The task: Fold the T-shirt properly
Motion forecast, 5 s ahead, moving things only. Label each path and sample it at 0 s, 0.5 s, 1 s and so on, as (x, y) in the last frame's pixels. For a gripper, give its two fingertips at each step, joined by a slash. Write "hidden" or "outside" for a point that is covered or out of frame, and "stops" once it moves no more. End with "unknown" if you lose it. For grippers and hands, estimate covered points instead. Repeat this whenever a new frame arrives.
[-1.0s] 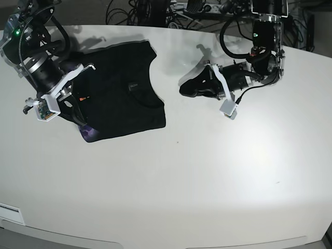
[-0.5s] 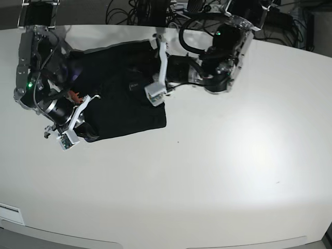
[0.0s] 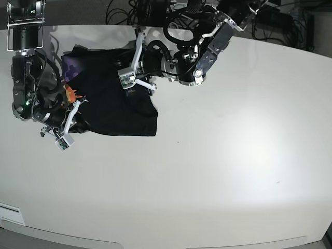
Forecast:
black printed T-shirt: (108, 92) (109, 105) (118, 120) (120, 123) (120, 123) (121, 124) (125, 125) stops
robot's left gripper: (113, 63)/(113, 62) (133, 110)/(133, 110) (143, 135)/(143, 134) (141, 128)/(141, 127) (174, 132)/(174, 132) (166, 142)/(165, 142) (157, 154)/(157, 153) (160, 148)/(160, 148) (199, 88)/(199, 88) (226, 32)/(225, 32) outside
robot's right gripper: (88, 130)/(88, 130) (66, 90)/(65, 90) (84, 80)/(83, 80) (86, 125)/(85, 125) (71, 124)/(70, 124) (79, 105)/(78, 105) (90, 100)/(89, 100) (66, 115)/(65, 115) (55, 72)/(54, 72) (62, 30)/(62, 31) outside

